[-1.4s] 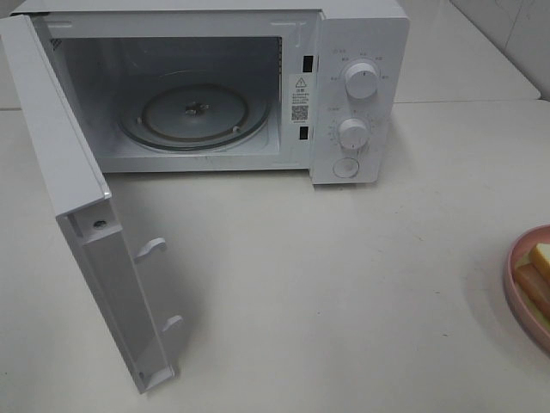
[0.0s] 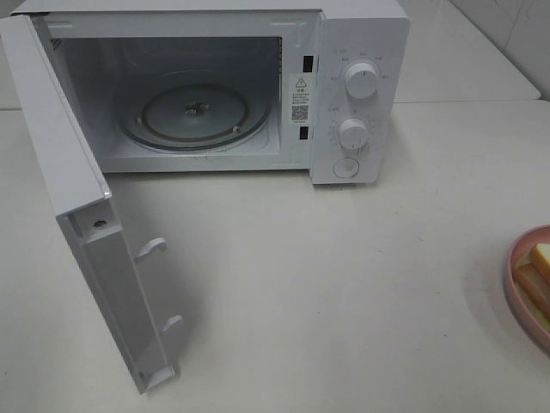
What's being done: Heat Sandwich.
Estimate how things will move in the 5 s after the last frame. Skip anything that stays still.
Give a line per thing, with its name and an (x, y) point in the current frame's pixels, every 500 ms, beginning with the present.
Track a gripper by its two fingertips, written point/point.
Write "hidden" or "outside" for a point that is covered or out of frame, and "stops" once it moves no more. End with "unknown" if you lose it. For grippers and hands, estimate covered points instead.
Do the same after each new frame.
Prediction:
white microwave door: (83, 194) (83, 194) (83, 194) (83, 194) (83, 194) (92, 187) (136, 148) (173, 111) (173, 109) (173, 107) (173, 104)
black robot gripper: outside outside outside outside outside (26, 124)/(38, 183) (101, 123)/(122, 179) (172, 121)/(204, 173) (205, 89)/(247, 132) (222, 71)/(272, 108) (241, 76)/(289, 111)

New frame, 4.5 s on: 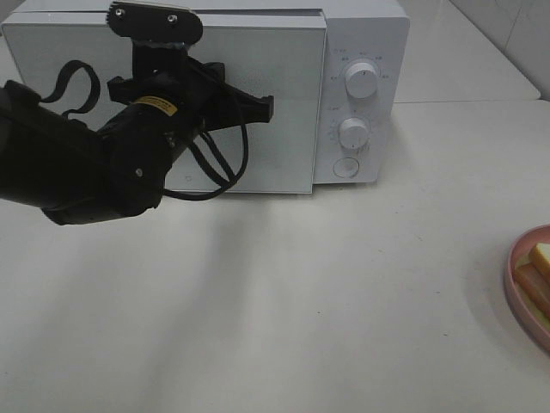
black robot gripper: (222, 71)/(272, 108) (241, 76)/(289, 111) (239, 108)/(277, 139) (221, 158)/(245, 183) (203, 208)/(213, 227) outside outside outside outside outside outside

